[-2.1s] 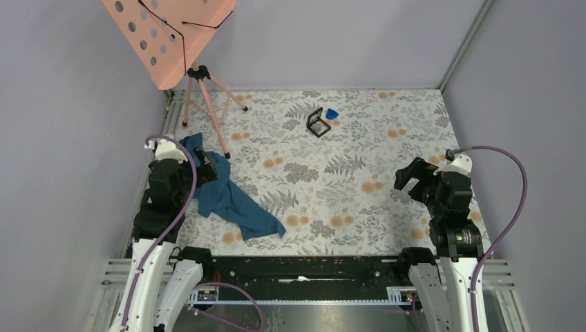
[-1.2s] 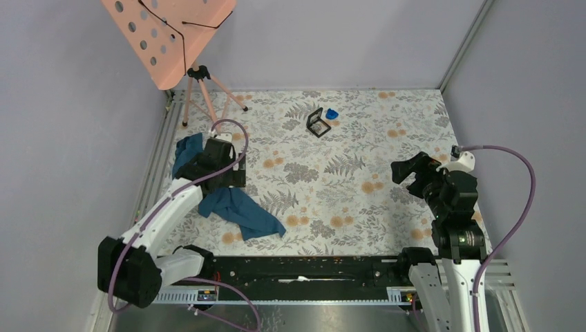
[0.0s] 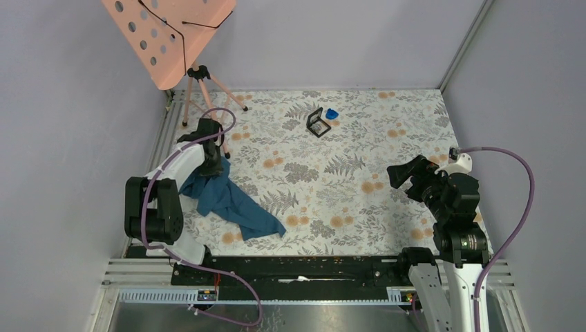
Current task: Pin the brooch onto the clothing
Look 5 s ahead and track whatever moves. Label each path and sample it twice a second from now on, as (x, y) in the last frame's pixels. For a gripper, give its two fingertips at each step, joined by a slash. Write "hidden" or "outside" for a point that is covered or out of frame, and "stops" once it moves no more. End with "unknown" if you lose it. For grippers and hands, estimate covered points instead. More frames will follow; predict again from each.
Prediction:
blue T-shirt: (226, 196) (251, 200) (281, 210) (279, 212) (267, 212) (266, 212) (266, 190) (293, 163) (318, 194) (316, 216) (316, 216)
robot's left gripper: (213, 177)/(214, 177) (269, 168)/(269, 168) (333, 198)/(333, 198) (241, 165)/(241, 165) (220, 179)/(221, 179) (218, 176)/(219, 176) (211, 162)/(212, 162) (164, 110)/(164, 110) (229, 138)/(230, 138) (230, 185)/(254, 183) (265, 196)/(290, 201)
robot's right gripper: (389, 167)/(411, 177) (383, 172)/(405, 179) (377, 184)/(398, 188) (366, 192)/(381, 198) (338, 206)/(351, 207) (304, 233)/(318, 229) (313, 201)/(313, 201) (402, 143)/(402, 143) (394, 156)/(394, 156) (370, 200)/(393, 201) (353, 228)/(377, 229)

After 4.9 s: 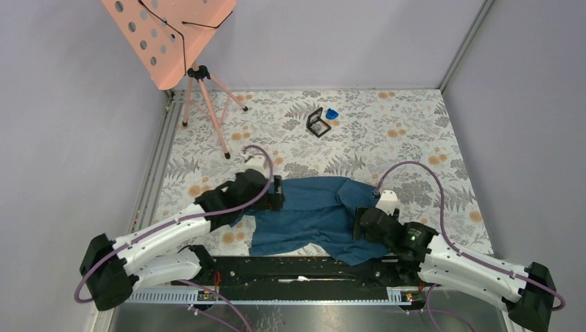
blue T-shirt: (316, 216) (316, 216) (325, 209) (338, 198) (350, 186) (327, 195) (309, 210) stops
robot's left gripper: (259, 195)/(283, 198) (302, 190)/(324, 205) (315, 197)/(324, 204) (308, 173)/(308, 173) (310, 178)/(311, 179) (315, 214)/(315, 215) (270, 219)/(288, 224) (264, 198)/(289, 202) (275, 186)/(297, 191) (274, 195)/(289, 199) (277, 187)/(278, 187)
robot's right gripper: (353, 228)/(376, 229) (358, 216)/(383, 221) (367, 206)/(370, 207) (376, 168)/(376, 168) (393, 123)/(393, 123) (315, 130)/(315, 130) (269, 172)/(285, 164) (309, 214)/(324, 208) (298, 249)/(309, 241) (297, 258)/(306, 251) (310, 240)/(310, 240)

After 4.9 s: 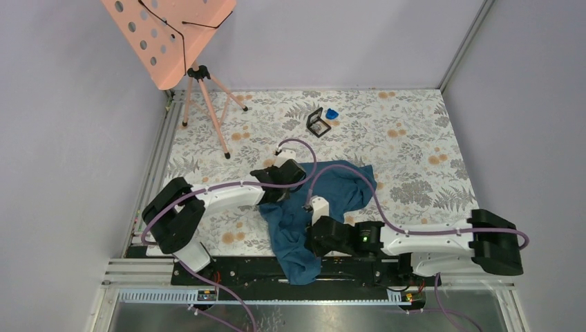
blue T-shirt: (310, 209) (305, 189) (302, 182) (299, 174) (300, 178) (301, 193) (301, 205) (300, 205) stops
robot's left gripper: (277, 189)/(280, 189) (260, 151)/(261, 151) (200, 104)/(200, 104) (167, 99)/(168, 99) (163, 111)/(163, 112) (255, 124)/(256, 124) (252, 136)/(266, 134) (252, 143)/(278, 141) (270, 193)/(293, 196) (289, 191)/(311, 196) (283, 188)/(306, 192)
robot's right gripper: (306, 244)/(306, 244) (341, 187)/(341, 187) (398, 110)/(398, 110) (425, 109)/(425, 109) (447, 129)/(447, 129) (368, 119)/(368, 119) (374, 122)/(374, 122) (385, 132)/(385, 132) (387, 153)/(387, 153) (354, 190)/(379, 188) (357, 193)/(381, 194)

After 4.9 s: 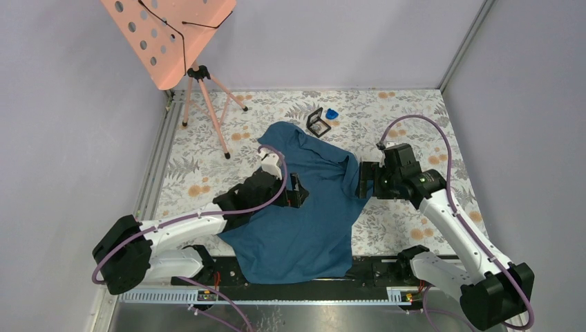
blue T-shirt: (297, 208) (297, 208) (297, 208) (297, 208) (297, 209) (295, 214) stops
robot's left gripper: (285, 188)/(307, 192) (244, 195)/(268, 189) (233, 203)/(256, 195) (231, 204)/(253, 194) (228, 205)/(251, 196) (267, 171)/(287, 166) (314, 166)/(331, 164) (312, 175)/(327, 175) (317, 176)/(329, 175) (325, 173)/(327, 173) (303, 134)/(303, 134)
robot's right gripper: (357, 193)/(382, 193) (346, 193)/(369, 194) (337, 192)/(355, 190) (345, 188)/(351, 187) (365, 173)/(366, 173) (381, 172)/(381, 172) (380, 205)/(381, 205) (379, 207)/(379, 207) (379, 208)/(379, 208) (378, 208)/(378, 208) (380, 192)/(380, 192)

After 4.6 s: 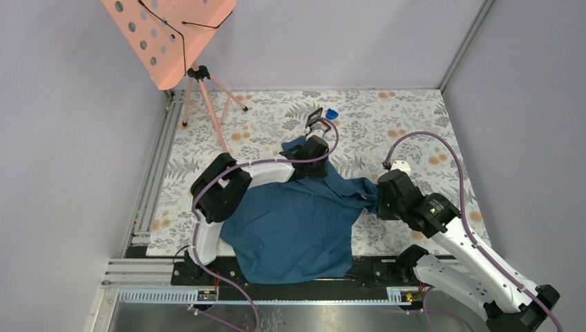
blue T-shirt: (295, 220) (295, 214) (295, 208) (296, 209) (303, 211) stops
robot's left gripper: (325, 172)/(325, 172) (288, 117)/(289, 117) (216, 108)/(217, 108) (183, 134)/(184, 135) (236, 139)/(237, 139) (265, 143)/(266, 143) (267, 124)/(276, 121) (259, 128)/(281, 124) (263, 145)/(286, 143) (257, 165)/(279, 160) (252, 166)/(273, 162)
robot's right gripper: (378, 208)/(378, 208) (383, 180)/(383, 180) (402, 154)/(402, 154) (413, 178)/(413, 177) (386, 154)/(386, 154) (370, 145)/(371, 145) (358, 138)/(364, 137) (345, 137)/(368, 134) (321, 128)/(336, 129) (315, 122)/(323, 128) (319, 126)/(323, 133)

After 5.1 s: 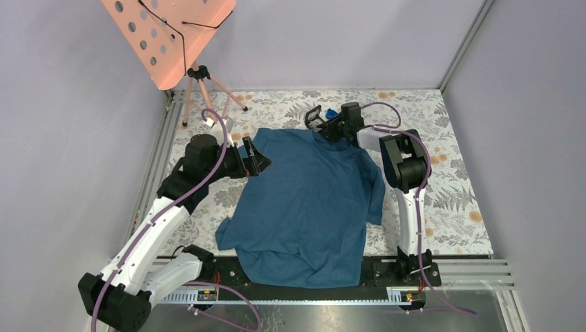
silver brooch: (317, 125) (317, 125) (317, 125) (317, 125) hidden hidden hidden (319, 126) (326, 146) (329, 186) (320, 202)
robot's left gripper: (249, 163)/(270, 161) (231, 154)/(256, 155) (223, 151)/(248, 150) (222, 151)/(247, 150) (222, 150)/(247, 149) (222, 152)/(247, 150) (221, 152)/(246, 150) (220, 153)/(245, 152) (241, 166)/(262, 169) (287, 202)/(298, 207) (302, 204)/(309, 210)
robot's right gripper: (319, 126)/(322, 133) (322, 116)/(325, 123) (318, 121)/(320, 128) (315, 124)/(317, 130) (314, 123)/(315, 128) (313, 124)/(314, 127) (314, 121)/(314, 121) (323, 124)/(323, 124) (329, 138)/(329, 138) (332, 190)/(332, 190) (322, 206)/(322, 206)

